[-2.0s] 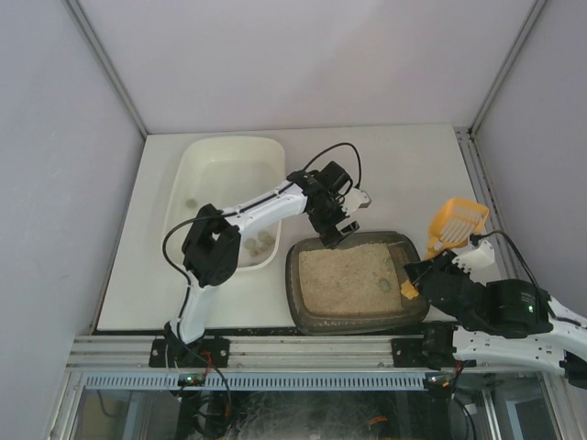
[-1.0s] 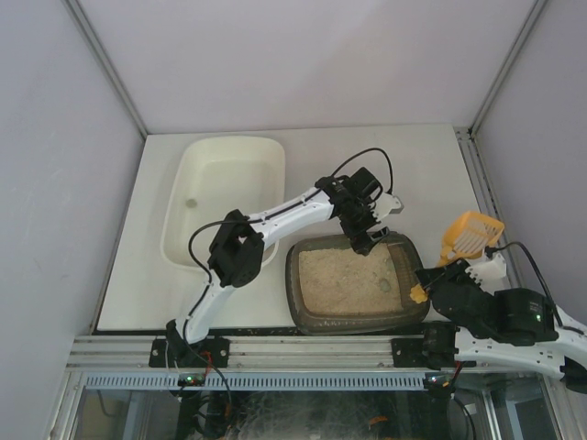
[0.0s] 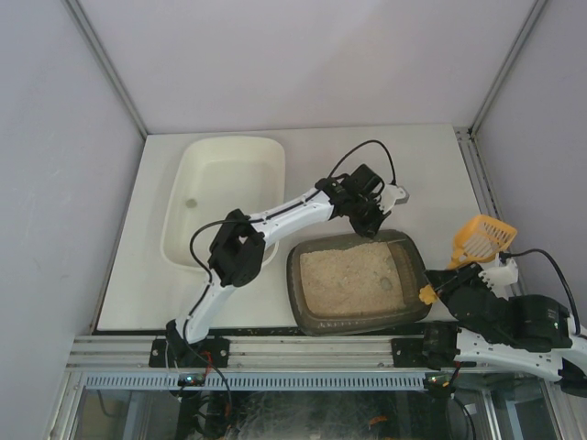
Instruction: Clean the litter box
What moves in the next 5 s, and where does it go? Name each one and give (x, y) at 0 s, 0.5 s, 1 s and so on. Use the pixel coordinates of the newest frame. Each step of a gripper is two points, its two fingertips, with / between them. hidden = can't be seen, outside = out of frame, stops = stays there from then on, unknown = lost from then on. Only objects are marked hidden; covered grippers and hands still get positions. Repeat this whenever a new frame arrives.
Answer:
dark litter box with sand: (358, 281) (359, 274) (345, 269) (341, 269) (341, 269) (341, 265) (341, 260) stops
orange slotted scoop: (473, 251) (474, 249) (451, 234) (370, 227) (360, 247) (353, 253) (345, 251) (333, 245) (332, 243) (339, 244) (343, 244)
grey-green litter clump: (385, 283) (379, 259) (346, 244) (339, 245) (338, 245) (336, 241) (331, 236) (327, 231) (327, 228) (328, 225) (330, 222)
grey-green litter clump: hidden (371, 238) (328, 233) (319, 235) (319, 235) (316, 232) (314, 229) (314, 227) hidden hidden hidden
robot's left gripper: (374, 237)/(374, 237) (347, 225)/(347, 225) (305, 235)/(306, 235) (297, 239)/(297, 239) (297, 239)/(298, 238) (297, 238)/(297, 238) (292, 235)/(293, 235) stops
robot's right gripper: (428, 273)/(429, 274) (428, 271)/(429, 273) (412, 265)/(414, 266) (353, 263)/(356, 264) (350, 282)/(353, 283) (358, 287)/(361, 287) (337, 279)/(340, 279) (316, 276)/(319, 276) (318, 281)/(320, 282) (324, 280)/(326, 281) (326, 281)/(328, 282)

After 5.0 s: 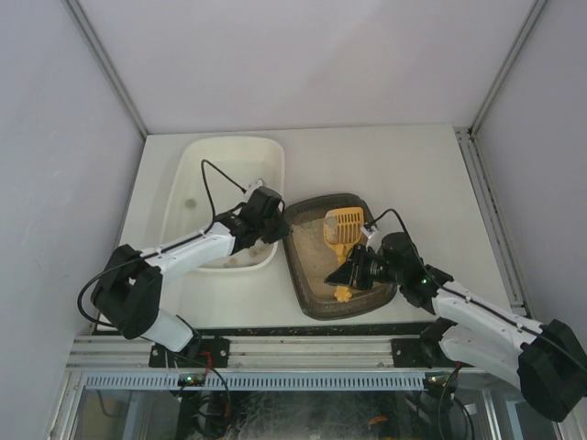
orange slotted scoop: (343, 244) (343, 244) (354, 238) (353, 245) (357, 244) (331, 238) (282, 220) (247, 205) (288, 206) (329, 208) (350, 232)
grey-green litter clump: (330, 222) (330, 226) (346, 230) (345, 239) (348, 238) (330, 236) hidden hidden hidden (240, 253) (240, 253)
robot's left gripper: (288, 233)/(292, 230) (282, 222)/(307, 210) (270, 205)/(293, 194) (214, 210)/(242, 209) (217, 237)/(240, 245) (219, 237)/(241, 245) (176, 209)/(201, 207) (166, 213)/(191, 208) (166, 213)/(191, 208) (183, 197)/(207, 197) (292, 197)/(312, 205)
robot's right gripper: (326, 281)/(328, 282) (329, 283)/(330, 283) (333, 274)/(334, 274) (329, 282)/(330, 282) (335, 277)/(336, 278) (321, 278)/(323, 279) (285, 249)/(287, 249) (256, 248)/(259, 247) (280, 253)/(282, 250) (308, 253)/(310, 251) (351, 288)/(354, 288)

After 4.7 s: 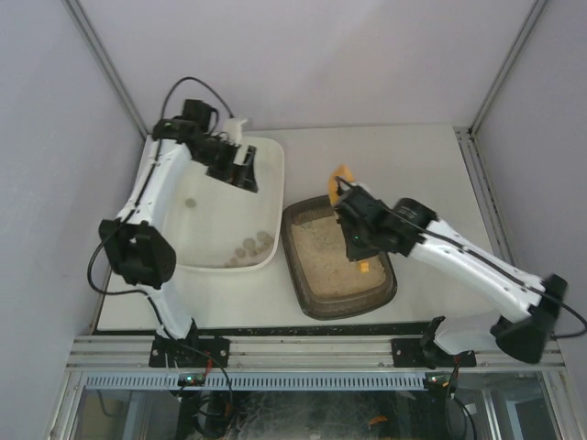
orange slotted scoop: (349, 209) (350, 248) (338, 246) (321, 242) (321, 247) (324, 250) (331, 256) (339, 248) (341, 243) (343, 236) (349, 241)
grey-green litter clump: hidden hidden hidden hidden (316, 232) (312, 240) (318, 248) (327, 236) (330, 233) (337, 232) (345, 238)
robot's left gripper: (236, 182)/(257, 190) (307, 204)/(329, 208) (303, 198)/(326, 202) (300, 201)/(323, 204) (297, 202)/(319, 202) (297, 202)/(318, 201) (291, 204)/(313, 204) (266, 212)/(287, 219) (233, 233)/(254, 248) (223, 239)/(245, 255) (224, 238)/(246, 254)
robot's right gripper: (349, 255)/(352, 254) (345, 282)/(348, 283) (330, 274)/(332, 275) (305, 267)/(307, 268) (301, 271)/(302, 272) (313, 284)/(315, 285) (324, 293)/(325, 294) (333, 291)/(334, 292) (326, 280)/(327, 280) (327, 272)/(328, 271) (333, 277)/(334, 277)

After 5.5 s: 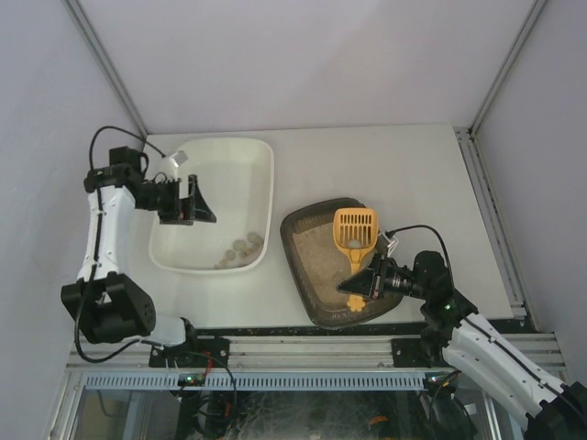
orange slotted scoop: (355, 247) (345, 251) (348, 248) (301, 221) (243, 223) (248, 226) (253, 229) (303, 206) (362, 202) (397, 221) (394, 232)
grey-green litter clump: (354, 244) (342, 243) (344, 234) (289, 213) (234, 224) hidden hidden (249, 260) stops
robot's left gripper: (195, 222)/(216, 219) (184, 223)/(205, 216) (166, 221)/(191, 210) (156, 214)/(183, 207) (142, 218)/(170, 212) (144, 221)/(171, 214) (144, 222)/(172, 214) (171, 209)/(199, 212) (260, 173)/(277, 194) (315, 195)/(325, 219) (318, 208)/(325, 231)
robot's right gripper: (337, 287)/(337, 288) (330, 288)/(331, 288) (330, 286)/(331, 287) (288, 265)/(289, 265) (246, 267)/(248, 267) (266, 267)/(269, 266) (283, 255)/(285, 253) (303, 246)/(305, 244) (362, 244)/(365, 245) (373, 260)/(376, 261) (374, 271)/(377, 272)

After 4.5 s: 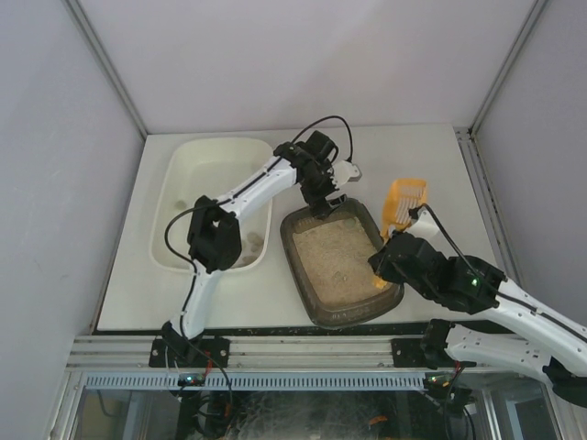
orange slotted scoop: (399, 223) (394, 233) (388, 243) (371, 251) (350, 257) (330, 256) (321, 249) (317, 243) (316, 242) (324, 247) (329, 249)
grey-green litter clump: hidden hidden hidden hidden (227, 256) (225, 256) (222, 257) (219, 257) stops
grey-green litter clump: (249, 260) (249, 260) (249, 260) (247, 261) (246, 261) (243, 262) (239, 262) (236, 262) stops
robot's left gripper: (315, 195)/(325, 219) (318, 208)/(325, 231) (317, 212)/(326, 230) (297, 231)/(314, 240) (288, 241)/(308, 246) (287, 242)/(307, 245) (286, 236)/(306, 239) (283, 238)/(303, 241) (280, 236)/(300, 237) stops
robot's right gripper: (373, 260)/(376, 261) (375, 271)/(377, 272) (373, 280)/(376, 281) (353, 289)/(355, 290) (341, 284)/(344, 285) (323, 285)/(325, 287) (309, 274)/(311, 275) (295, 267)/(296, 269) (291, 261)/(292, 263) (315, 273)/(317, 275) (327, 280)/(329, 281)

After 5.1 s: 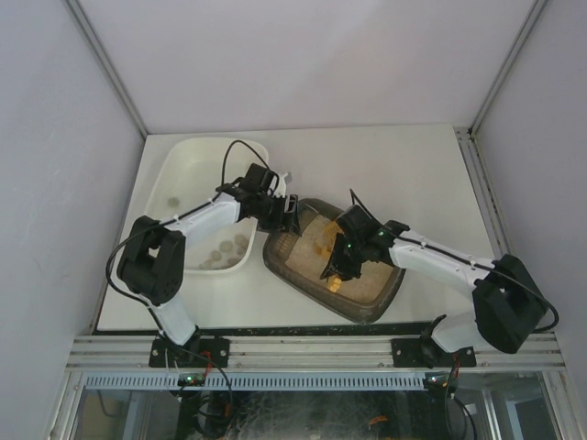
dark litter box with sand: (335, 260) (333, 261) (329, 259) (334, 257) (338, 264) (343, 269) stops
orange slotted scoop: (330, 248) (318, 242) (314, 240) (323, 241) (324, 254) (329, 265) (332, 262) (334, 259) (340, 254) (348, 246) (333, 269)
robot's left gripper: (281, 232)/(300, 233) (283, 215)/(302, 216) (289, 204)/(307, 205) (306, 202)/(318, 205) (309, 215)/(319, 219) (309, 234)/(317, 240) (304, 252)/(313, 257) (297, 260)/(307, 266) (295, 259)/(305, 265) (293, 231)/(302, 243) (290, 219)/(305, 229)
robot's right gripper: (325, 278)/(327, 279) (304, 274)/(306, 276) (294, 268)/(296, 269) (311, 265)/(313, 267) (320, 281)/(323, 282) (332, 288)/(335, 288) (340, 285)/(342, 284) (346, 288)/(346, 288) (356, 287)/(357, 287) (361, 276)/(361, 276) (334, 296)/(334, 297)

